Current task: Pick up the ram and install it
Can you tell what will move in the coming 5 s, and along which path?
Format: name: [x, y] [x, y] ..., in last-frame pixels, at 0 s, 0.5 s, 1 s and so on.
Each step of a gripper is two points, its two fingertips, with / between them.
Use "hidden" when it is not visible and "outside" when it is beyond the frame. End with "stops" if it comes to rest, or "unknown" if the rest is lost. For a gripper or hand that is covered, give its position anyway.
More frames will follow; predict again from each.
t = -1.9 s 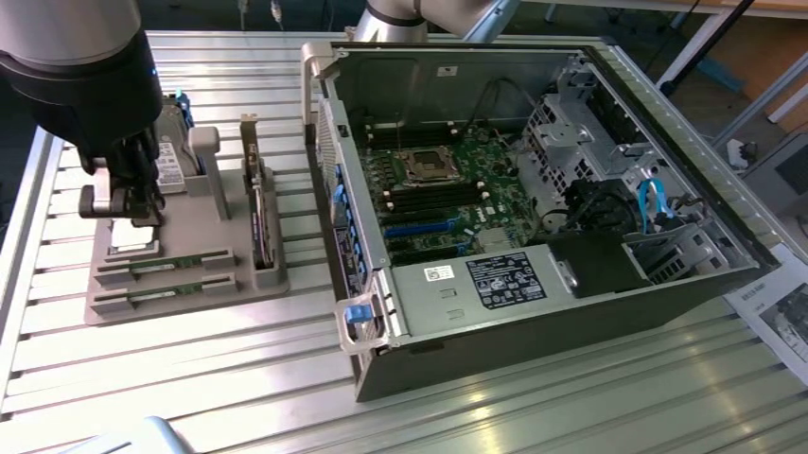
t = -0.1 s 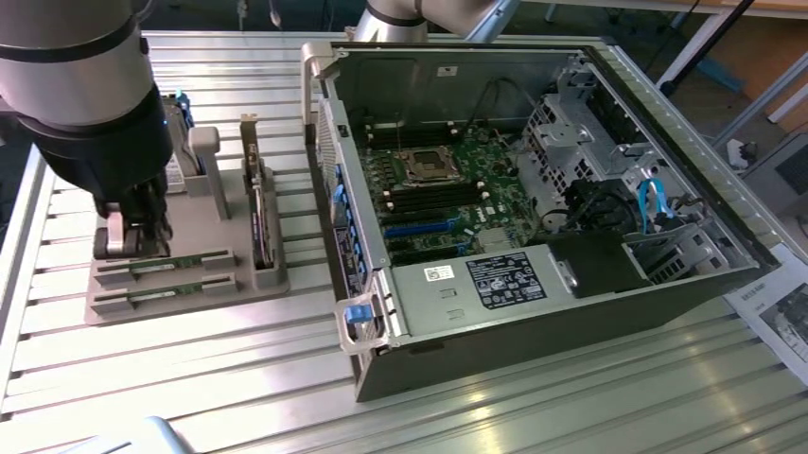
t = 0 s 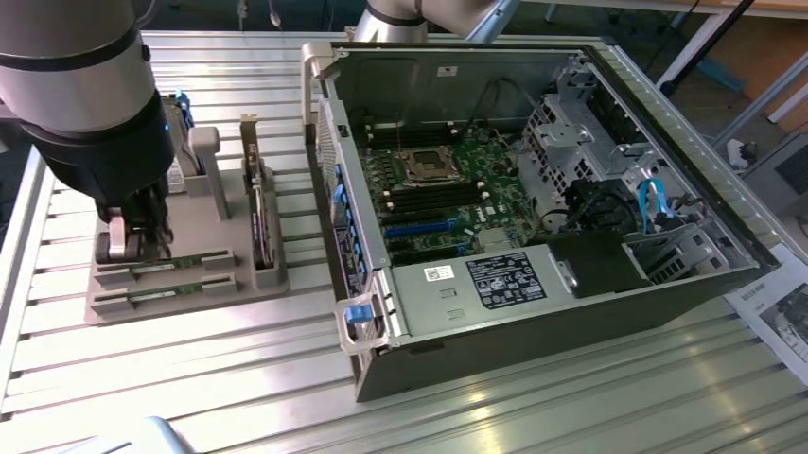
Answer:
gripper: [132, 247]/[124, 257] [134, 256]/[126, 267] [136, 265]/[129, 276] [139, 273]/[132, 284] [140, 273]/[132, 284] [142, 270]/[135, 281] [143, 268]/[136, 279] [147, 274]/[140, 285] [151, 281]/[144, 291] [155, 290]/[148, 300] [156, 292]/[150, 303]

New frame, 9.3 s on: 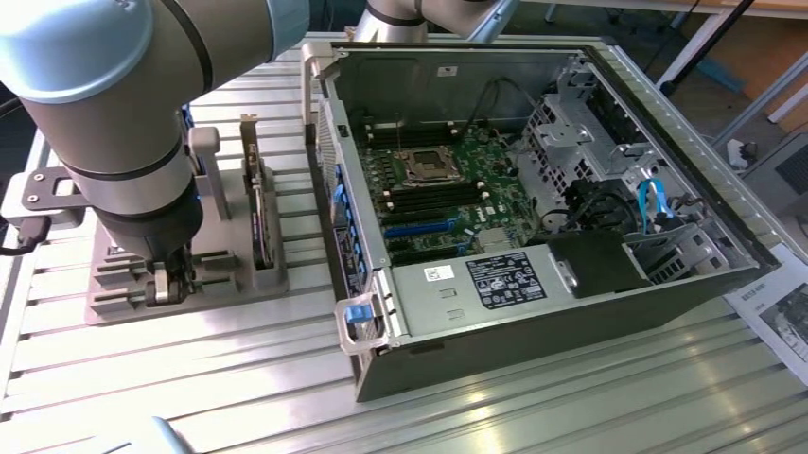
green RAM stick: [165, 291] [164, 290] [164, 290] [163, 289] [162, 288] [160, 284] [157, 281] [155, 277] [152, 273] [149, 269] [146, 265]
gripper: [163, 295]/[157, 305] [161, 299]/[160, 300] [161, 299]/[160, 300] [160, 299]/[160, 300] [158, 295]/[158, 296] [156, 292]/[155, 293] [154, 288]/[153, 289] [150, 282]/[150, 283] [147, 277]/[147, 278] [145, 272]/[144, 273] [142, 267]/[141, 268]

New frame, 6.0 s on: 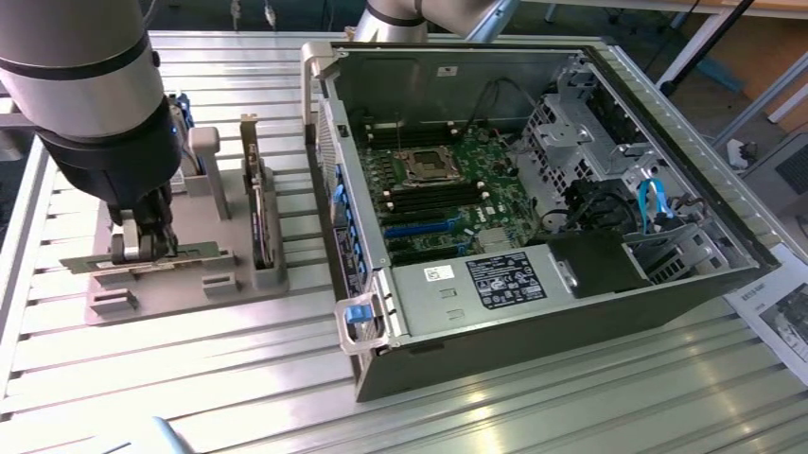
green RAM stick: [140, 259] [136, 253] [133, 248] [129, 243] [124, 235] [119, 227] [113, 219] [108, 211] [104, 205] [99, 199] [97, 194]
gripper: [136, 258]/[135, 259] [133, 253]/[132, 254] [130, 247]/[129, 248] [126, 240]/[125, 241] [123, 235]/[122, 236] [118, 227]/[117, 229] [111, 215]/[110, 217] [106, 206]/[105, 207] [101, 197]/[100, 198] [96, 187]/[94, 189] [94, 185]/[93, 186]

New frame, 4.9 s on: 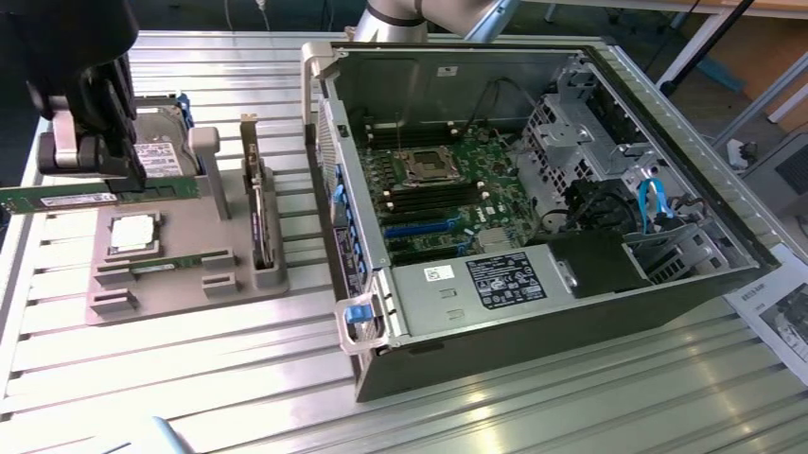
green RAM stick: [96, 194] [103, 194] [110, 194] [117, 194] [123, 194] [130, 194] [135, 194] [141, 194] [146, 194] stops
gripper: [94, 185]/[93, 186] [94, 185]/[93, 186] [95, 185]/[94, 186] [102, 186]/[101, 187] [109, 187]/[108, 189] [119, 189]/[118, 190] [127, 189]/[126, 191] stops

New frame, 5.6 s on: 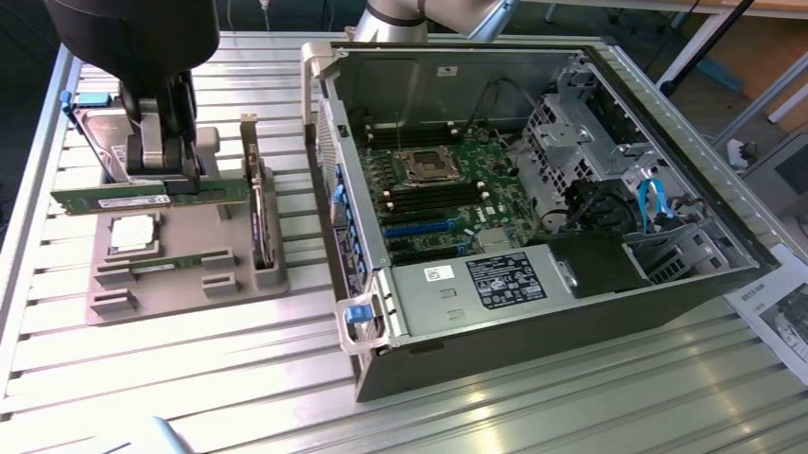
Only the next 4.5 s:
green RAM stick: [151, 197] [170, 195] [189, 193] [207, 190] [226, 188] [250, 187] [275, 186] [300, 184] [311, 184] [317, 183]
gripper: [132, 191]/[131, 193] [133, 191]/[132, 193] [153, 192]/[152, 193] [174, 193]/[173, 194] [192, 194]/[191, 195] [214, 195]/[213, 196] [237, 197]/[236, 198] [255, 198]/[255, 199] [273, 199]/[272, 200] [274, 199]/[274, 200]

